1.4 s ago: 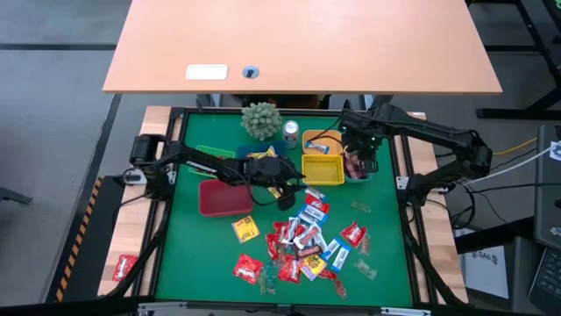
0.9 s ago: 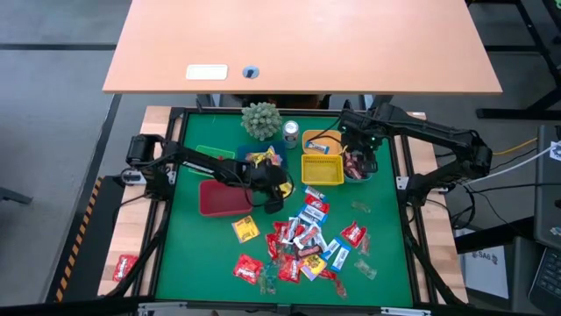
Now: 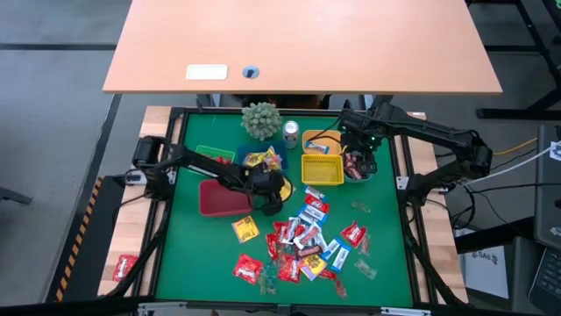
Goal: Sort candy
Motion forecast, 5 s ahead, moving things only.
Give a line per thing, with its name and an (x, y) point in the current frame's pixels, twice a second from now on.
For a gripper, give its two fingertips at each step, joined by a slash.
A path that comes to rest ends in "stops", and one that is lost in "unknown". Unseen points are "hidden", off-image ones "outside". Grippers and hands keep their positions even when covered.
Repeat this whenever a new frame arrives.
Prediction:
yellow candy packet: (281, 189) (283, 187) (284, 186) (280, 172) (269, 157) (266, 156) (265, 157) (263, 159) stops
robot's left gripper: (278, 186)/(280, 195) (278, 191)/(279, 198) (278, 193)/(278, 194) (280, 174)/(281, 174) (264, 156)/(264, 157) (262, 153)/(265, 158) (263, 153)/(266, 159) (264, 159)/(267, 165) stops
robot's right gripper: (359, 161)/(359, 148) (357, 161)/(357, 148) (357, 161)/(357, 148) (357, 161)/(357, 148) (352, 171)/(353, 159) (336, 188)/(334, 175) (327, 198)/(327, 184) (326, 210)/(328, 197) (326, 212)/(327, 200) (325, 211)/(327, 198) (324, 209)/(325, 203)

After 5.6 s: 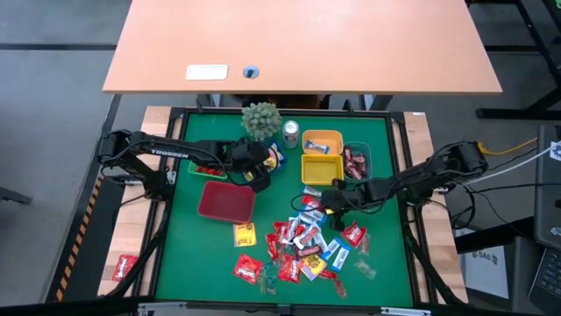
red candy bar: (314, 203) (305, 201) (295, 191) (291, 190) (287, 188) (286, 187) (286, 187) (286, 187) hidden hidden hidden
robot's left gripper: (267, 162)/(270, 167) (279, 177)/(279, 183) (287, 184)/(286, 193) (288, 183)/(286, 195) (288, 182)/(285, 194) (288, 181)/(286, 190) (287, 184)/(286, 188) (287, 184)/(286, 188) (261, 176)/(261, 179) (222, 167)/(223, 170) (208, 153)/(210, 156)
robot's right gripper: (322, 209)/(322, 209) (316, 205)/(316, 205) (306, 194)/(306, 194) (296, 188)/(296, 188) (293, 189)/(293, 189) (293, 189)/(293, 189) (293, 189)/(293, 189) (293, 192)/(293, 188) (303, 195)/(303, 185) (308, 197)/(308, 187) (310, 197)/(309, 187)

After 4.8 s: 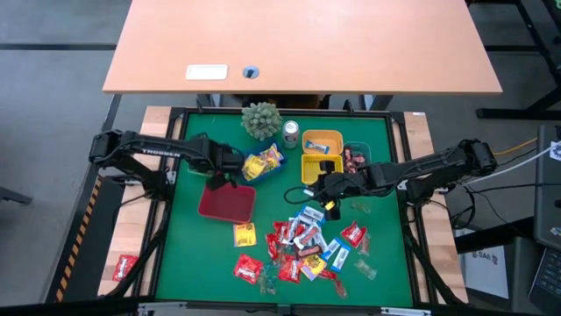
robot's left gripper: (209, 158)/(210, 161) (207, 151)/(211, 158) (214, 151)/(219, 158) (248, 172)/(252, 179) (263, 192)/(264, 200) (264, 187)/(265, 196) stops
robot's right gripper: (310, 197)/(309, 187) (311, 197)/(310, 187) (317, 198)/(316, 188) (333, 213)/(331, 204) (335, 214)/(332, 205) (348, 224)/(345, 215) (360, 234)/(355, 226) (360, 236)/(353, 222) (360, 235)/(353, 222) (357, 231)/(356, 228) (355, 226)/(355, 226)

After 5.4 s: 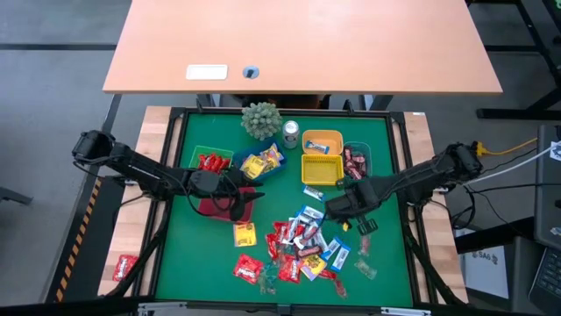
red Skittles packet: hidden hidden (330, 157) (329, 161) (326, 165) (322, 167) stops
robot's right gripper: (350, 208)/(350, 208) (353, 174)/(353, 174) (333, 157)/(333, 156) (324, 158)/(324, 158) (330, 167)/(330, 166) (326, 169)/(326, 166) (326, 173)/(326, 162) (321, 202)/(320, 191) (324, 217)/(324, 205) (322, 220)/(323, 209) (318, 222)/(319, 211)

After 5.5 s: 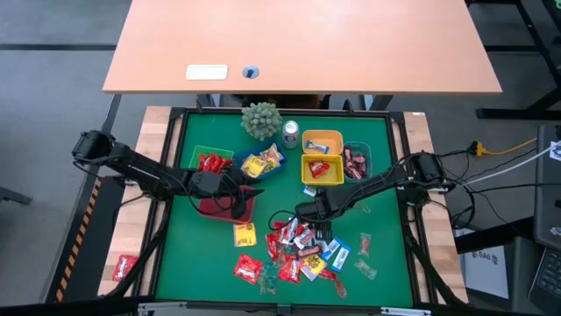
robot's left gripper: (262, 183)/(264, 191) (262, 183)/(264, 191) (262, 183)/(264, 191) (262, 183)/(264, 191) (262, 184)/(264, 192) (265, 206)/(263, 215) (254, 233)/(251, 243) (245, 247)/(243, 257) (247, 240)/(246, 249) (242, 238)/(241, 247) (242, 241)/(240, 247)
robot's right gripper: (319, 220)/(320, 209) (322, 217)/(322, 213) (325, 216)/(325, 212) (322, 197)/(322, 193) (320, 155)/(321, 152) (322, 149)/(323, 146) (322, 152)/(324, 143) stops

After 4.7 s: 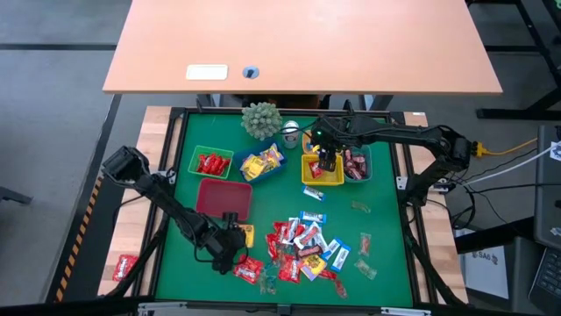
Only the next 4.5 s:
yellow candy packet: (244, 236) (244, 238) (246, 241) (256, 226) (263, 178) (265, 173) (266, 167) stops
robot's left gripper: (241, 239)/(240, 248) (241, 243)/(241, 246) (244, 248)/(244, 248) (254, 233)/(254, 233) (265, 188)/(265, 188) (264, 162)/(264, 162) (262, 155)/(264, 159) stops
robot's right gripper: (321, 154)/(324, 142) (321, 154)/(324, 142) (321, 154)/(325, 143) (324, 157)/(326, 144) (321, 190)/(320, 177) (327, 207)/(326, 193) (323, 210)/(325, 197) (323, 207)/(328, 195) (339, 212)/(342, 199) (323, 203)/(328, 191)

